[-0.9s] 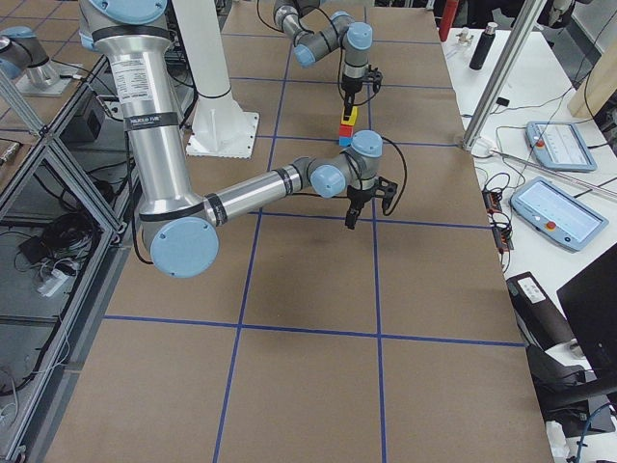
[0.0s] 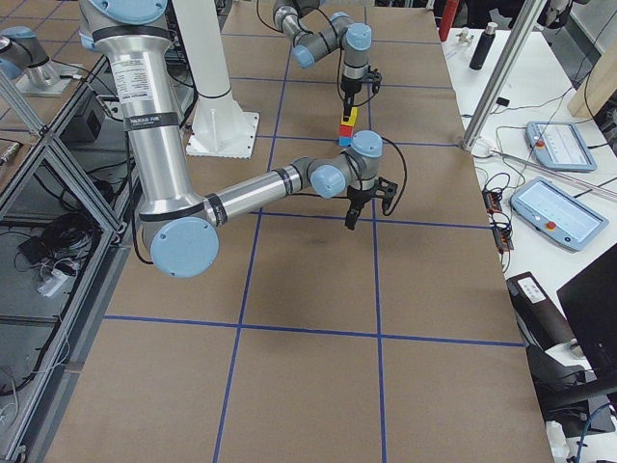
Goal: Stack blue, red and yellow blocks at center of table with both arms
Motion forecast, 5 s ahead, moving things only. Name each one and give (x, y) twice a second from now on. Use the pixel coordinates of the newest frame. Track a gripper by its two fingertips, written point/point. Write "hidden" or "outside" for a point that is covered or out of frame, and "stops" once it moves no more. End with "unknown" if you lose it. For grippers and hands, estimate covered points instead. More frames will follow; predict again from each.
robot's left gripper: (347, 112)/(346, 121) (348, 113)/(346, 121) (347, 113)/(346, 121) (347, 113)/(346, 121) (347, 113)/(346, 121) (347, 112)/(345, 122) (347, 108)/(345, 122) (344, 89)/(341, 102) (347, 43)/(341, 55) (350, 7)/(345, 16) outside/(349, 3)
robot's right gripper: (360, 208)/(351, 228) (360, 208)/(351, 228) (359, 208)/(351, 228) (358, 208)/(350, 228) (358, 208)/(350, 228) (358, 209)/(350, 228) (358, 209)/(350, 228) (358, 208)/(350, 228) (362, 214)/(353, 234) (366, 227)/(355, 251) (361, 254)/(352, 282)

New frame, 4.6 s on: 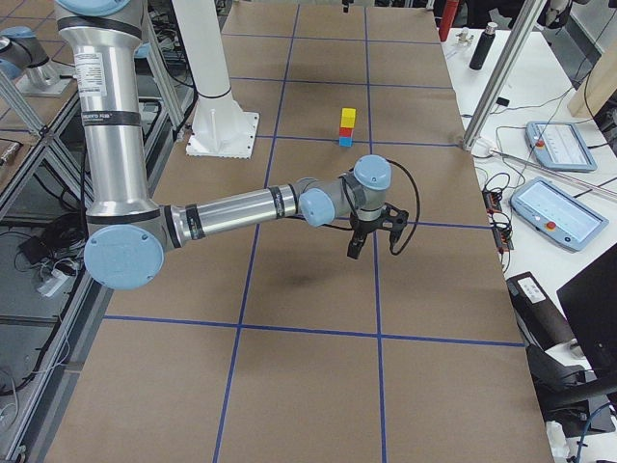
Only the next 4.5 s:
robot's left gripper: (351, 3)/(346, 12) outside/(349, 1) stops
robot's right gripper: (366, 232)/(355, 256) (359, 259)/(351, 288) (352, 267)/(345, 298) (352, 267)/(347, 298) (355, 255)/(353, 284) (356, 249)/(354, 278) (354, 251)/(352, 280) (351, 258)/(350, 288) (347, 265)/(346, 296) (342, 272)/(341, 303)

